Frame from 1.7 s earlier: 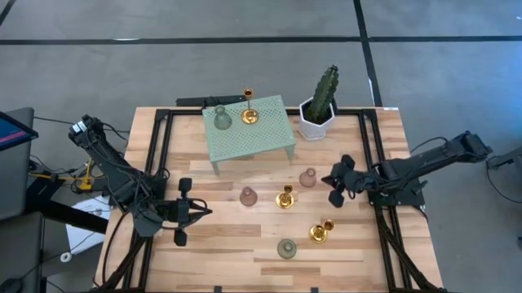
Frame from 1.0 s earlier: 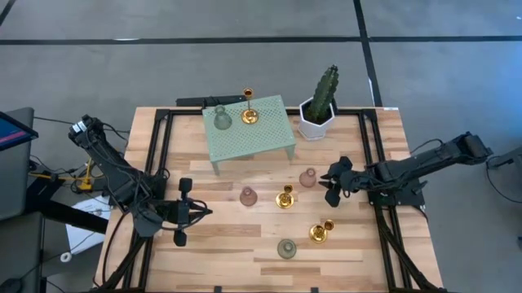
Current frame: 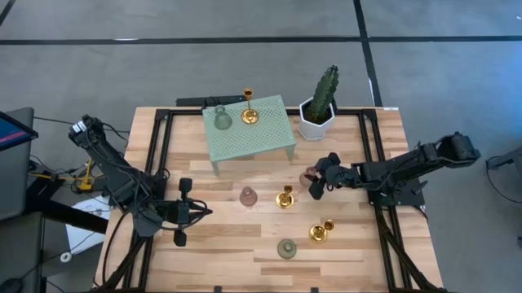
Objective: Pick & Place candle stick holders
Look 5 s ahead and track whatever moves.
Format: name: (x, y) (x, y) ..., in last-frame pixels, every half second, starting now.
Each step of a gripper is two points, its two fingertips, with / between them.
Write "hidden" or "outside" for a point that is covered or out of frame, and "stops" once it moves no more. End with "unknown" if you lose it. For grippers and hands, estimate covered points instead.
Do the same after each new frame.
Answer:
pink glass candle holder: (308, 177) (305, 174) (303, 171) (294, 146) (284, 123) (270, 112) (269, 105) stops
right gripper: (307, 171)/(304, 175) (303, 168)/(300, 173) (299, 164)/(296, 170) (292, 138)/(289, 144) (282, 114)/(279, 121) (268, 104)/(265, 111) (266, 96)/(262, 103) (270, 93)/(266, 100) (275, 92)/(270, 101) (281, 91)/(275, 102) (299, 117)/(295, 126)

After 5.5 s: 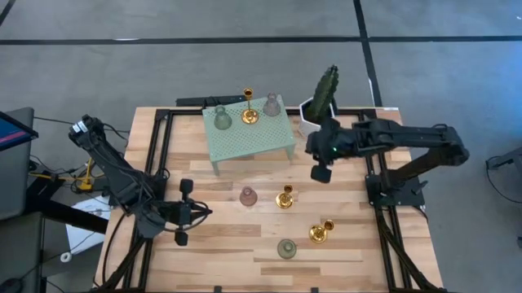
gold candlestick: (285, 197) (285, 197) (285, 197) (285, 197) (285, 197) (285, 197) (284, 202) (284, 203) (283, 202) (279, 196) (271, 183)
right gripper: (306, 149)/(305, 151) (321, 171)/(321, 173) (321, 181)/(321, 183) (313, 186)/(313, 187) (305, 190)/(305, 192) (292, 189)/(292, 192) (286, 193)/(288, 200) (283, 197)/(284, 205) (279, 199)/(280, 204) (274, 195)/(275, 198) (267, 182)/(267, 185)

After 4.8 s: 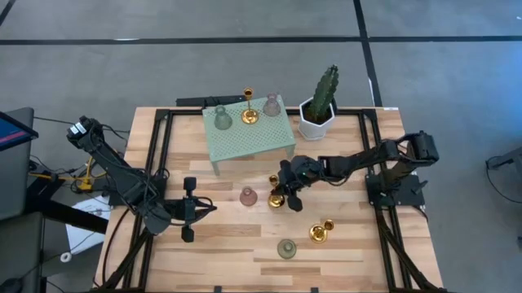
gold candlestick: (276, 192) (265, 170) (254, 148) (243, 126) stops
right gripper: (271, 191)/(272, 194) (260, 169)/(261, 172) (250, 147)/(250, 150) (239, 125)/(239, 128) (240, 123)/(240, 125) (241, 125)/(241, 128) (241, 126)/(241, 129) (244, 123)/(244, 132) (285, 141)/(285, 149) (317, 169)/(317, 172) (331, 193)/(331, 195)

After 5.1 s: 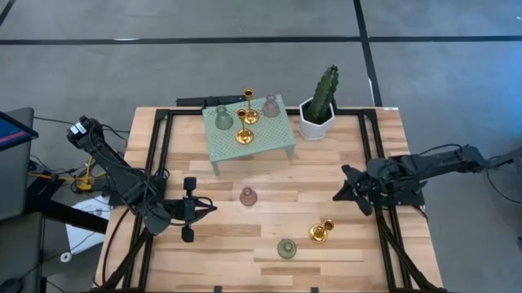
gold candlestick: (321, 231) (321, 231) (321, 231) (321, 231) (321, 231) (319, 232) (314, 233) (298, 211) (280, 169) (266, 140) (262, 121)
right gripper: (333, 198)/(333, 199) (337, 216)/(338, 217) (341, 226)/(342, 228) (334, 225)/(334, 227) (324, 225)/(328, 232) (315, 226)/(321, 235) (309, 231)/(312, 235) (294, 209)/(295, 212) (275, 166)/(276, 169) (262, 137)/(262, 140) (258, 118)/(258, 120)

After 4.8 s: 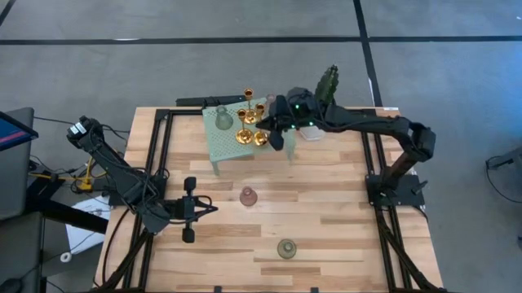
right gripper: (255, 124)/(255, 126) (257, 116)/(257, 119) (257, 117)/(256, 122) (264, 119)/(262, 128) (274, 148)/(274, 150) (291, 173)/(291, 174) (301, 217)/(302, 219) (299, 235)/(300, 237) (291, 236)/(296, 247) (281, 241)/(288, 256) (279, 243)/(284, 256)

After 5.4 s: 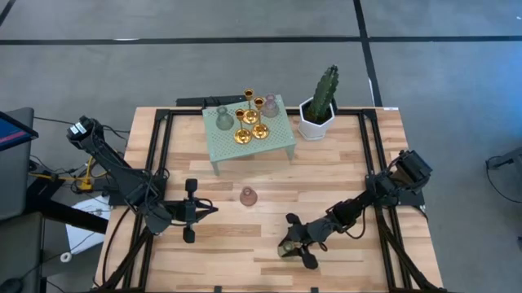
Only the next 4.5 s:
green glass candle holder: (286, 248) (280, 232) (272, 215) (257, 188) (246, 185) (246, 188) (246, 191) stops
left gripper: (219, 208)/(219, 210) (221, 204)/(221, 210) (227, 196)/(228, 208) (229, 199)/(228, 211) (234, 192)/(234, 205) (240, 186)/(241, 206) (245, 179)/(249, 206) (250, 173)/(254, 207) stops
right gripper: (277, 246)/(281, 256) (271, 229)/(275, 241) (263, 211)/(267, 224) (249, 183)/(250, 195) (236, 181)/(237, 192) (236, 184)/(237, 196) (236, 188)/(238, 200) (236, 190)/(239, 203) stops

